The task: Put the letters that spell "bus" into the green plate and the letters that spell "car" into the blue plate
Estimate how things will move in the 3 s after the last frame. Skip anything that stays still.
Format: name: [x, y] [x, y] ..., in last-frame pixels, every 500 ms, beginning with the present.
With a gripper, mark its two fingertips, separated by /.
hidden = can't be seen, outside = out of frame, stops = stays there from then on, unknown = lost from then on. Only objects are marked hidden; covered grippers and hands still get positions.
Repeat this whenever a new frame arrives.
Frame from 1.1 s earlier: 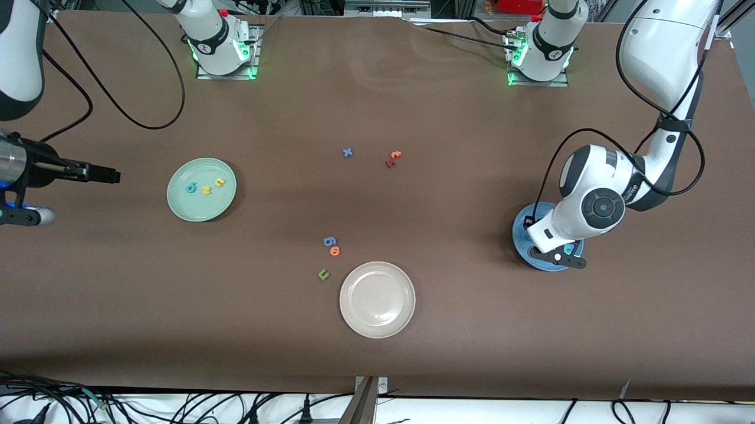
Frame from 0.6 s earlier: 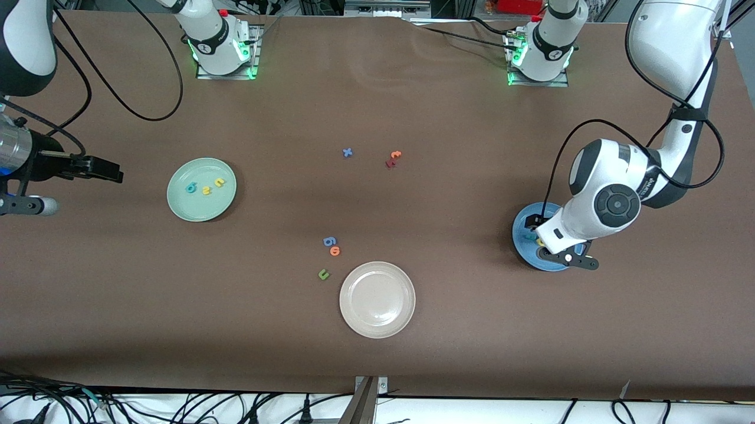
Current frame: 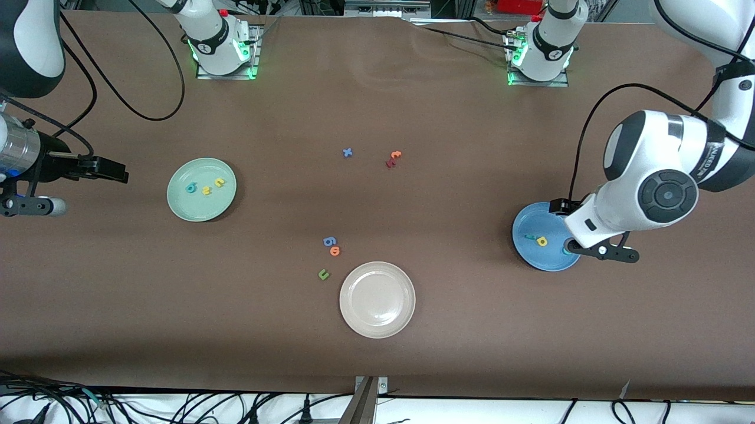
robot's left gripper: [559, 210]/[599, 217] [569, 211]/[611, 216] [620, 194]/[667, 201] [649, 175]/[699, 184] [635, 174]/[683, 184] stops

